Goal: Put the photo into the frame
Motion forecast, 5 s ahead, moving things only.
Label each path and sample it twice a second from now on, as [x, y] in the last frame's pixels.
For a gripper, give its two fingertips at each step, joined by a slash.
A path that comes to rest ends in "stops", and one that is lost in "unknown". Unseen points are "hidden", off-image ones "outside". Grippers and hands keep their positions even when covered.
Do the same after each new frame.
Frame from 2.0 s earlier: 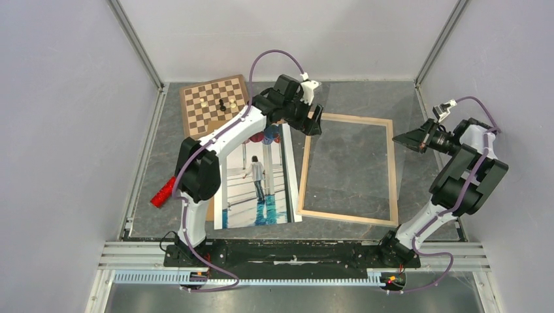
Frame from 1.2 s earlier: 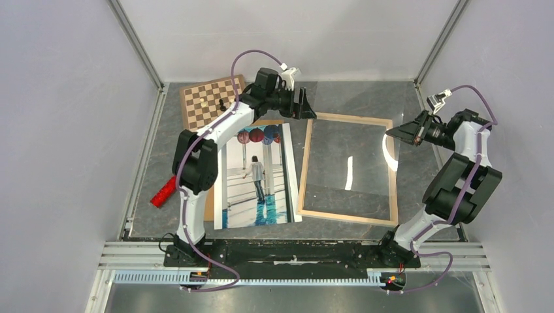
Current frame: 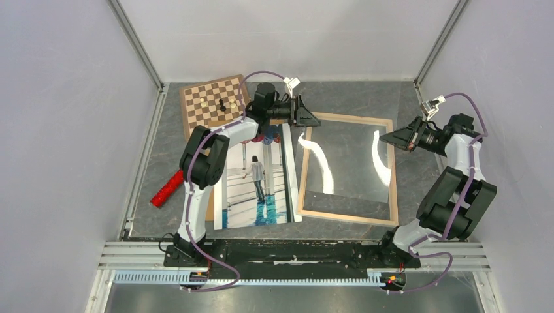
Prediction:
clear plastic sheet: [348, 143] [347, 144] [346, 149] [345, 157] [343, 163] [338, 160] [335, 157] [333, 156] stops
robot's left gripper: [318, 125]/[321, 124] [318, 128]/[318, 128] [317, 131]/[317, 131] [315, 140]/[315, 140] [319, 143]/[319, 143] [321, 135]/[321, 135] [320, 130]/[320, 130] [315, 127]/[315, 127] stops
robot's right gripper: [381, 136]/[381, 136] [380, 137]/[380, 137] [380, 139]/[382, 141] [395, 142]/[400, 145] [395, 143]/[402, 147] [399, 149]/[415, 152] [391, 159]/[403, 160] [391, 163]/[399, 163] [388, 163]/[392, 163] [383, 160]/[387, 160] [381, 161]/[384, 162]

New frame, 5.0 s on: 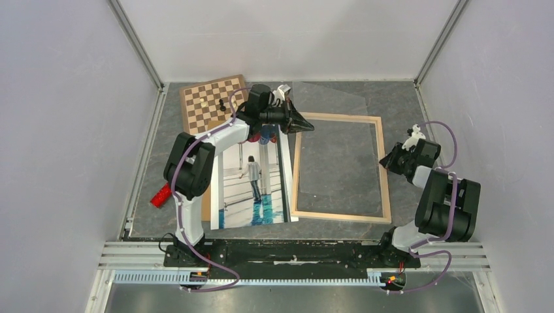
clear plastic sheet: [330, 156] [332, 157] [333, 158] [334, 160] [335, 162] [336, 164] stops
robot's left gripper: [314, 128]/[314, 128] [316, 129]/[316, 129] [317, 129]/[317, 129] [316, 132]/[316, 132] [318, 136]/[318, 136] [319, 140]/[319, 140] [322, 143]/[322, 143] stops
robot's right gripper: [381, 161]/[384, 162] [375, 159]/[391, 164] [398, 160]/[415, 168] stops

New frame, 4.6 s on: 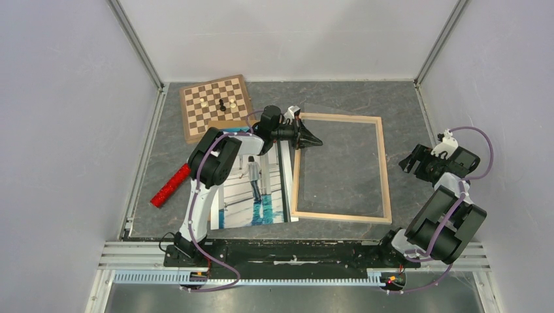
robot's right gripper: [400, 163]/[417, 169] [400, 163]/[417, 169] [401, 163]/[418, 169] [400, 164]/[417, 170] [400, 164]/[417, 170] [400, 164]/[417, 170] [401, 164]/[418, 170] [401, 164]/[418, 171] [397, 165]/[414, 170] [383, 168]/[400, 171] [378, 166]/[395, 167]

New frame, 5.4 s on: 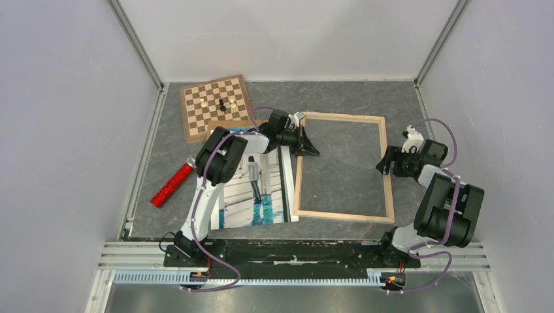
robot's right gripper: [377, 166]/[394, 167] [377, 166]/[394, 167] [377, 166]/[394, 167] [377, 166]/[394, 167] [377, 168]/[393, 168] [376, 170]/[393, 170] [386, 159]/[405, 159] [387, 158]/[406, 158] [377, 173]/[394, 173] stops

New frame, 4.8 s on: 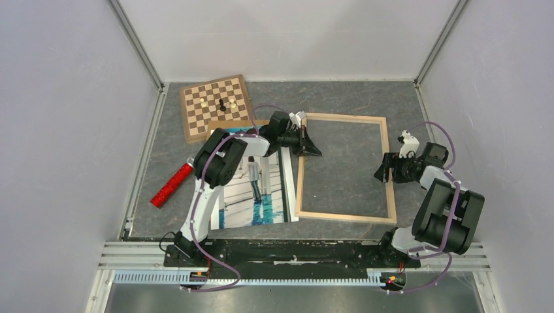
robot's right gripper: [375, 174]/[391, 174] [374, 174]/[391, 173] [375, 172]/[392, 171] [369, 157]/[386, 151] [345, 158]/[359, 148] [338, 160]/[350, 148] stops

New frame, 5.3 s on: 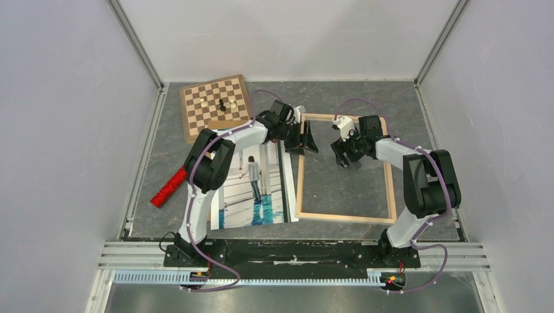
robot's left gripper: [305, 153]/[317, 151] [295, 139]/[307, 137] [288, 132]/[301, 129] [268, 121]/[283, 122] [225, 143]/[243, 148] [202, 164]/[219, 166] [205, 170]/[221, 171] [208, 166]/[223, 167] stops
robot's right gripper: [338, 162]/[351, 151] [338, 162]/[351, 151] [340, 152]/[355, 141] [359, 140]/[383, 131] [372, 165]/[396, 159] [342, 163]/[362, 150] [293, 141]/[308, 126] [279, 139]/[293, 129] [278, 146]/[291, 138] [280, 145]/[287, 140] [284, 142]/[287, 140]

